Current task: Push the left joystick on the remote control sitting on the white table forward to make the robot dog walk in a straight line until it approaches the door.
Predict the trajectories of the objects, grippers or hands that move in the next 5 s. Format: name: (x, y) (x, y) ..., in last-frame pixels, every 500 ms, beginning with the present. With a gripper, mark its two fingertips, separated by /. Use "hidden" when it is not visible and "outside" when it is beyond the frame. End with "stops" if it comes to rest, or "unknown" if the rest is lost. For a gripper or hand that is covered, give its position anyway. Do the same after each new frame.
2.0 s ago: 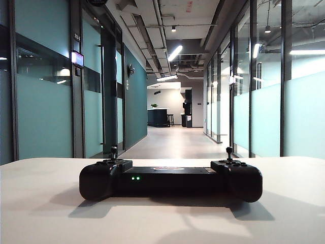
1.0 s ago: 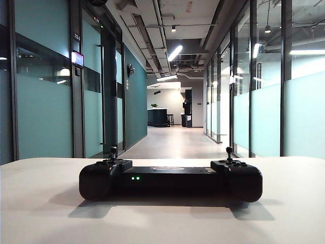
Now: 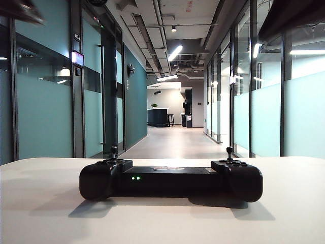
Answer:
black remote control: (171, 180) (171, 180) (171, 180) (171, 180) (170, 180) (174, 179) (187, 182) stops
robot's left gripper: (45, 23)/(45, 23) (80, 38)/(80, 38) (81, 38)/(81, 38) (82, 37)/(82, 37) (82, 37)/(82, 37) (88, 35)/(88, 35) (106, 94)/(106, 94) (126, 141)/(126, 141) (132, 157)/(132, 157) (136, 158)/(136, 158) (138, 158)/(138, 158)
robot's right gripper: (264, 35)/(266, 36) (239, 99)/(259, 105) (214, 139)/(270, 148) (211, 176)/(270, 181) (210, 198)/(269, 201) (222, 196)/(252, 199) (243, 201)/(275, 202) stops

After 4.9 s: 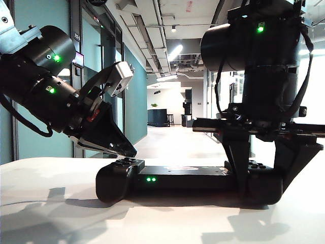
black robot dog: hidden (164, 166) (167, 161) (172, 154) (177, 149) (182, 143) (184, 140) stops
robot's left gripper: (138, 158)/(138, 158) (140, 155)/(140, 155) (140, 155)/(140, 155) (140, 155)/(140, 155) (140, 156)/(140, 156) (140, 156)/(140, 156) (138, 126)/(138, 126) (80, 18)/(80, 18) outside outside (18, 30)/(18, 30)
robot's right gripper: (243, 201)/(276, 202) (243, 201)/(276, 202) (243, 201)/(276, 202) (243, 201)/(276, 202) (243, 201)/(276, 202) (243, 201)/(276, 202) (243, 201)/(276, 202) (243, 200)/(275, 200) (238, 189)/(280, 191) (276, 89)/(278, 90) (266, 45)/(268, 45)

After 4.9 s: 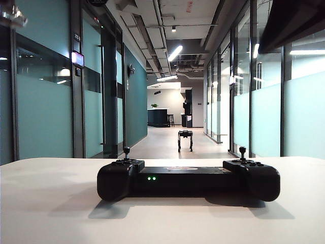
robot's left gripper: (20, 23)/(20, 23) (5, 36)/(5, 36) outside outside outside outside outside stops
robot's right gripper: (265, 48)/(267, 48) (269, 49)/(270, 49) (268, 49)/(270, 49) (268, 48)/(270, 49) (268, 48)/(270, 49) (268, 48)/(270, 49) (268, 48)/(270, 49) (268, 49)/(270, 49) (268, 50)/(270, 50) outside outside

